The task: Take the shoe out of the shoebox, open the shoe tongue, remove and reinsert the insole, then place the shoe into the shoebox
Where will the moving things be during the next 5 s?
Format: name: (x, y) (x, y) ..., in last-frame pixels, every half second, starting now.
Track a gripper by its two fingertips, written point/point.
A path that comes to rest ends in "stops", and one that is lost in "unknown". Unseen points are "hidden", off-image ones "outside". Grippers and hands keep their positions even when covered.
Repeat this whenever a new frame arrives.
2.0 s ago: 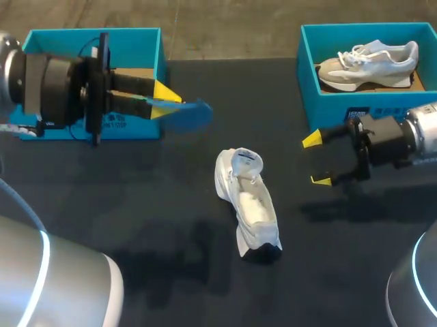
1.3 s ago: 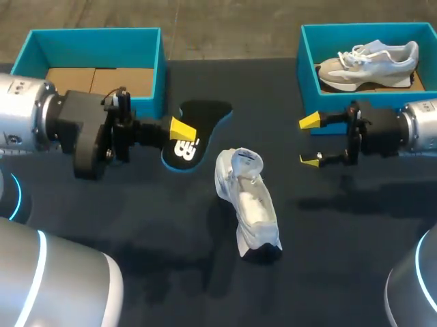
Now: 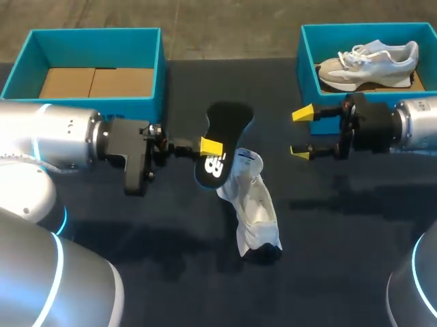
black insole with blue underside: (223, 144) (226, 144) (228, 143) (230, 141) (232, 140) (232, 139) (232, 138) (232, 137) stops
robot's left gripper: (222, 151)/(222, 152) (224, 155)/(224, 156) (231, 158)/(231, 158) (233, 152)/(233, 153) (235, 155)/(234, 155) (235, 155)/(235, 155) (235, 155)/(235, 155) (235, 155)/(235, 155) (235, 155)/(235, 155) (235, 155)/(235, 155) (234, 155)/(229, 160)
robot's right gripper: (293, 120)/(291, 149) (291, 120)/(289, 150) (269, 110)/(269, 141) (256, 109)/(256, 141) (252, 108)/(251, 140) (248, 113)/(247, 134) (238, 117)/(238, 132) (234, 119)/(234, 126) (236, 117)/(235, 128) (238, 123)/(237, 124) (238, 125)/(238, 127)

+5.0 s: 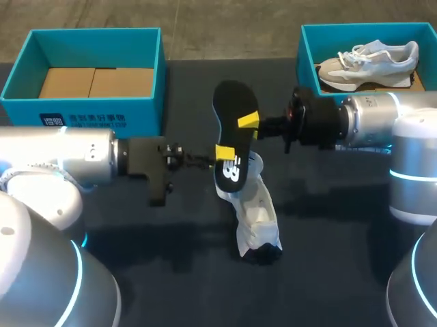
black insole with blue underside: (234, 134) (237, 142) (235, 149) (232, 153) (232, 159) stops
robot's left gripper: (234, 155)/(229, 160) (209, 138)/(194, 154) (179, 115)/(154, 133) (175, 110)/(146, 126) (191, 86)/(154, 101) (214, 76)/(174, 90) (227, 78)/(184, 85) (244, 80)/(199, 83) (244, 74)/(200, 84) (223, 81)/(187, 101) (203, 80)/(180, 108)
robot's right gripper: (238, 125)/(238, 127) (241, 134)/(241, 135) (239, 142)/(239, 143) (236, 145)/(236, 146) (236, 150)/(236, 151) stops

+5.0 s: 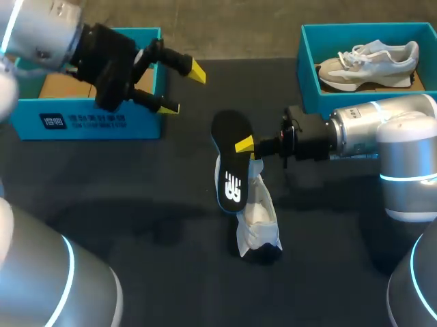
black insole with blue underside: (232, 159) (233, 157) (239, 159) (237, 163) (230, 165) (226, 166) (226, 165) (227, 164) (228, 165) (228, 168) (226, 177)
robot's left gripper: (203, 80)/(180, 108) (193, 89)/(178, 121) (187, 115)/(179, 146) (188, 116)/(181, 150) (205, 129)/(201, 151) (214, 131)/(211, 149) (223, 136)/(220, 148) (225, 143)/(225, 144) (227, 143)/(227, 145) (229, 145)/(228, 146) (226, 154)/(226, 156)
robot's right gripper: (236, 150)/(236, 151) (236, 149)/(237, 150) (243, 153)/(243, 154) (242, 154)/(242, 155) (233, 157)/(233, 158) (229, 158)/(229, 159) (229, 158)/(229, 159) (230, 157)/(230, 158) (234, 155)/(234, 167) (240, 149)/(239, 182) (249, 152)/(249, 185)

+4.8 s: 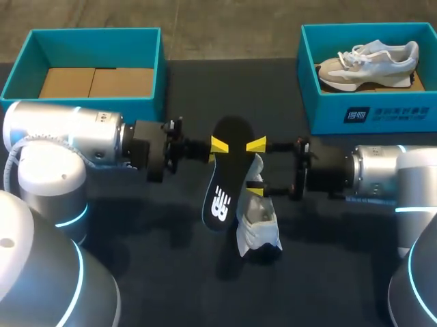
black insole with blue underside: (227, 172) (225, 186) (217, 201) (218, 211) (224, 221) (230, 228) (236, 226) (244, 229) (252, 232) (259, 234) (264, 234)
robot's left gripper: (227, 150)/(227, 152) (225, 162)/(224, 163) (215, 182)/(214, 184) (215, 185)/(215, 187) (227, 197)/(226, 199) (232, 211)/(231, 213) (236, 211)/(235, 213) (244, 209)/(243, 211) (247, 214)/(247, 216) (252, 212)/(251, 214) (259, 216)/(259, 218)
robot's right gripper: (246, 150)/(245, 183) (252, 156)/(253, 189) (266, 169)/(274, 201) (270, 167)/(280, 199) (280, 184)/(295, 211) (290, 204)/(309, 220) (291, 205)/(310, 215) (292, 223)/(307, 213) (299, 229)/(307, 207) (301, 237)/(307, 211) (306, 246)/(309, 217)

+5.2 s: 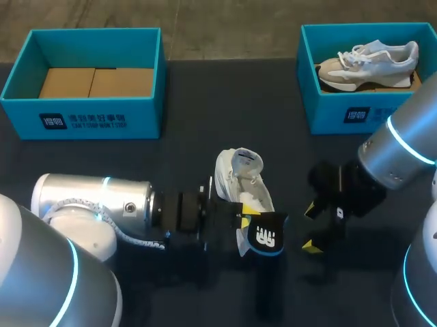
black insole with blue underside: (266, 232) (267, 227) (268, 225) (267, 224) (266, 223) (264, 218) (262, 214) (261, 215) (261, 215) (259, 217) (261, 221)
robot's left gripper: (259, 216)/(259, 218) (261, 214)/(261, 216) (261, 211)/(261, 213) (260, 213)/(260, 215) (258, 213)/(258, 215) (258, 211)/(258, 213) (255, 210)/(255, 211) stops
robot's right gripper: (307, 249)/(309, 219) (307, 251)/(308, 221) (307, 251)/(308, 221) (306, 250)/(306, 218) (303, 244)/(302, 212) (300, 242)/(299, 210) stops

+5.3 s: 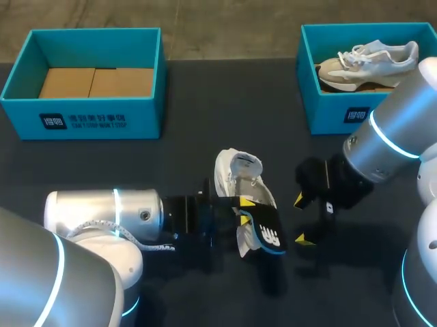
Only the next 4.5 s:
black insole with blue underside: (262, 223) (262, 224) (264, 218) (266, 213) (264, 213) (261, 209) (261, 208) stops
robot's left gripper: (253, 207)/(253, 214) (258, 205)/(258, 218) (263, 203)/(264, 214) (267, 207)/(267, 210) (265, 208)/(265, 211) (261, 205)/(261, 208) (263, 201)/(263, 210) (264, 203)/(264, 212) (269, 208)/(269, 212) (267, 208)/(267, 211)

